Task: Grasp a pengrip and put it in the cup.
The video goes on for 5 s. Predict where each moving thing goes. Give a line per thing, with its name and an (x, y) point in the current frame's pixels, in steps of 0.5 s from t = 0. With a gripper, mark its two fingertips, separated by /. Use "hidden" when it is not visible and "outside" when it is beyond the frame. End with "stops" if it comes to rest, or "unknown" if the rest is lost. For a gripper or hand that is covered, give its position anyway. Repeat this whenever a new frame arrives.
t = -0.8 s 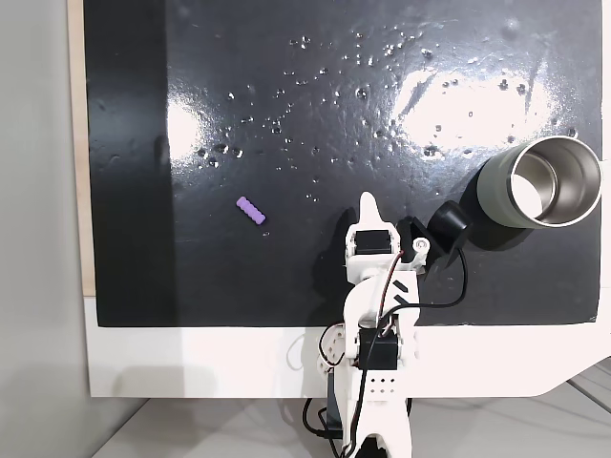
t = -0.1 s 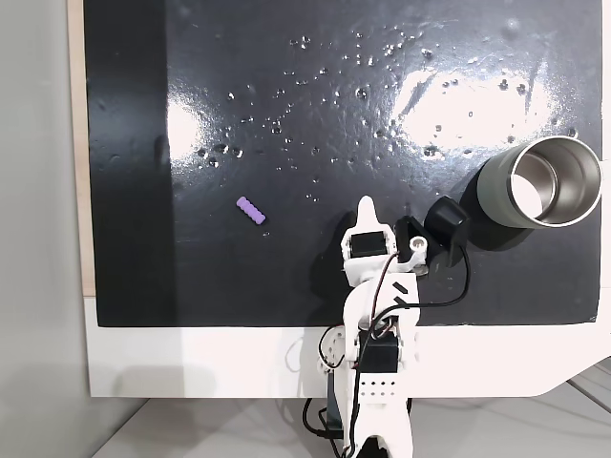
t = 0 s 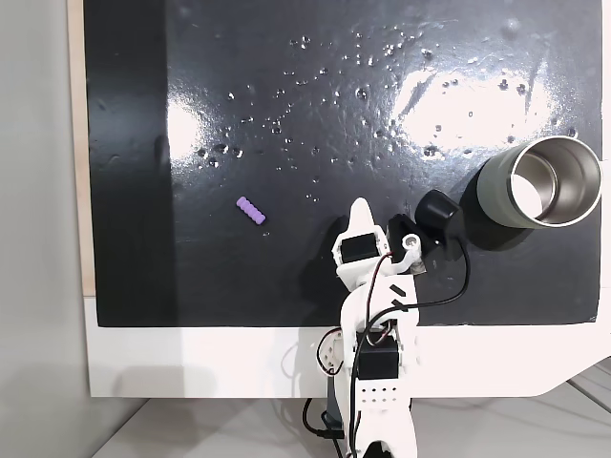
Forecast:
purple pen grip: (251, 211) (251, 211) (251, 211) hidden hidden hidden hidden hidden hidden (587, 170) (573, 181)
gripper: (366, 201)/(366, 201) (326, 179)/(325, 178) (284, 173)/(256, 180) (260, 197)/(236, 208) (265, 202)/(243, 213) (256, 196)/(247, 202) (255, 196)/(254, 197) (330, 162)/(328, 162) (488, 126)/(487, 125) (588, 170)/(587, 169) (588, 176)/(587, 175)

